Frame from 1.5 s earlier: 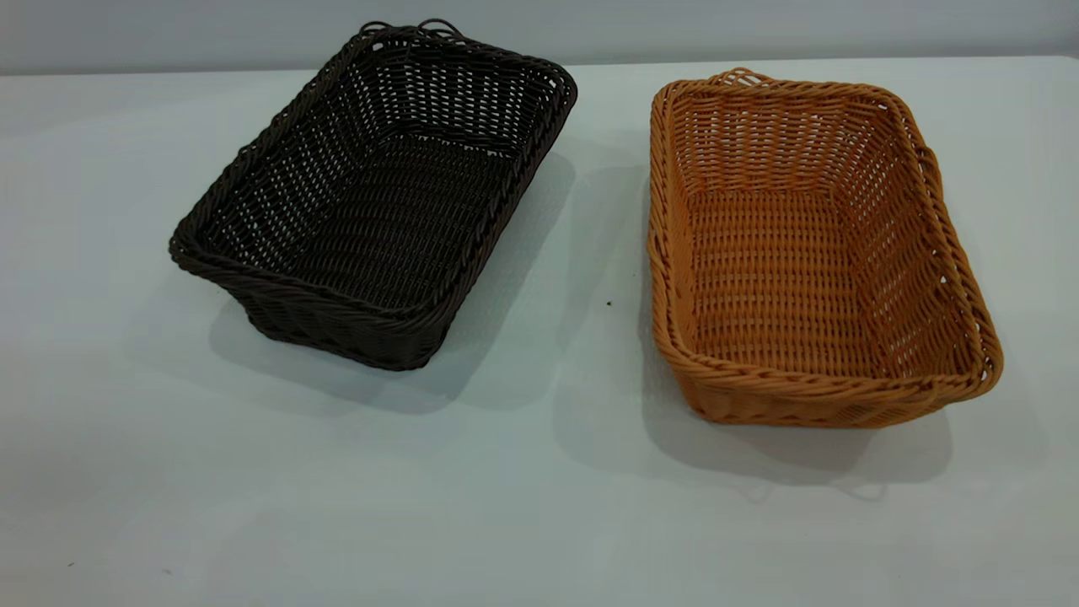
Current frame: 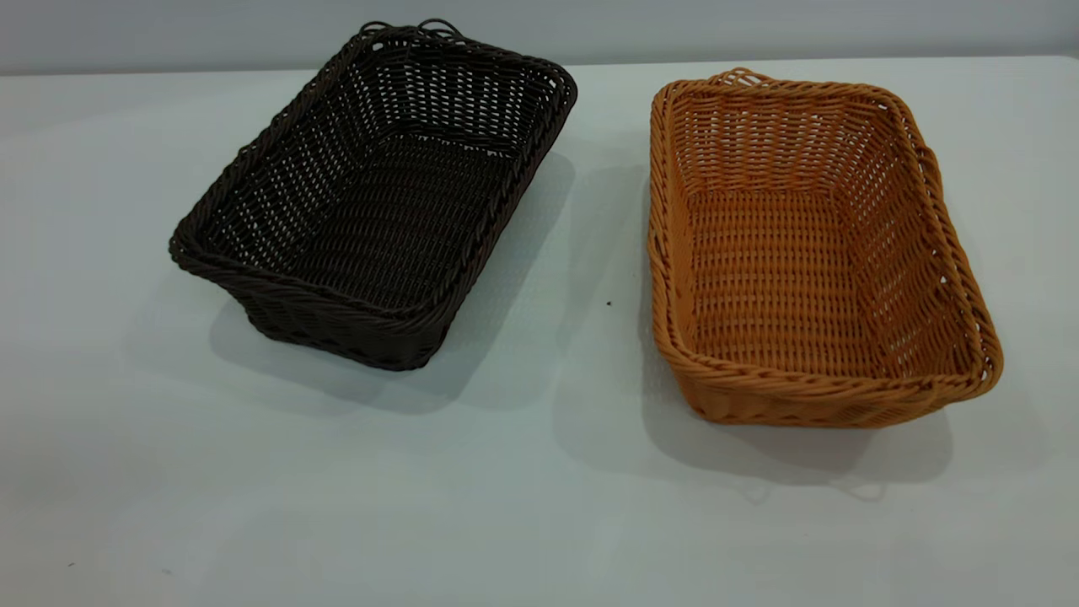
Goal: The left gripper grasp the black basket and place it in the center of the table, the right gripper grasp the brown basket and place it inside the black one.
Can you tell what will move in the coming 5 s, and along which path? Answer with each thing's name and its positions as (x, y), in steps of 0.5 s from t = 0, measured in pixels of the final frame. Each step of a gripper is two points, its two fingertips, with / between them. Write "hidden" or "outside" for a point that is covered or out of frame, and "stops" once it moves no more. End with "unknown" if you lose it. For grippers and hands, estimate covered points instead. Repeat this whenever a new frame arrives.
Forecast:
black wicker basket: (378, 197) (378, 197) (378, 197) (378, 197) (378, 197) (388, 189) (398, 180) (398, 101) (396, 99) (453, 166) (510, 233)
brown wicker basket: (813, 251) (813, 251) (813, 251) (813, 251) (813, 251) (813, 251) (813, 251) (813, 251) (813, 251) (885, 160) (958, 68)
robot's left gripper: outside outside outside (127, 10)/(197, 18) (220, 96)/(280, 103) (297, 161)/(346, 169) (330, 145)/(337, 147) (332, 36)/(340, 39) (332, 41)/(339, 43) (333, 37)/(339, 41) (495, 121)/(495, 128)
robot's right gripper: outside outside outside outside outside outside (999, 282)/outside (862, 324)/(914, 422) (818, 397)/(861, 462) (912, 328)/(918, 338) outside

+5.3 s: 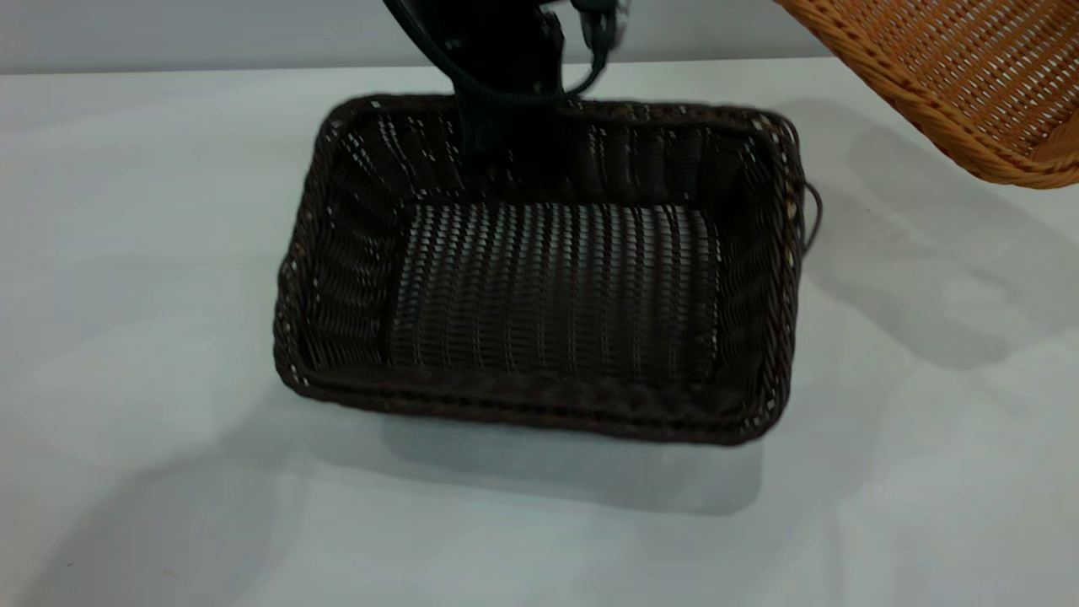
black wicker basket: (541, 270) (541, 279) (541, 287) stops
brown wicker basket: (998, 17) (844, 55) (681, 103) (513, 185) (527, 216) (539, 246) stops
robot's left gripper: (568, 167)/(566, 175) (565, 97)/(576, 149) outside outside/(303, 7) outside/(302, 9) outside outside outside stops
robot's right gripper: outside outside (923, 108)/(933, 114) (754, 190)/(763, 193) (752, 214)/(773, 219) (736, 164)/(810, 177) outside outside stops

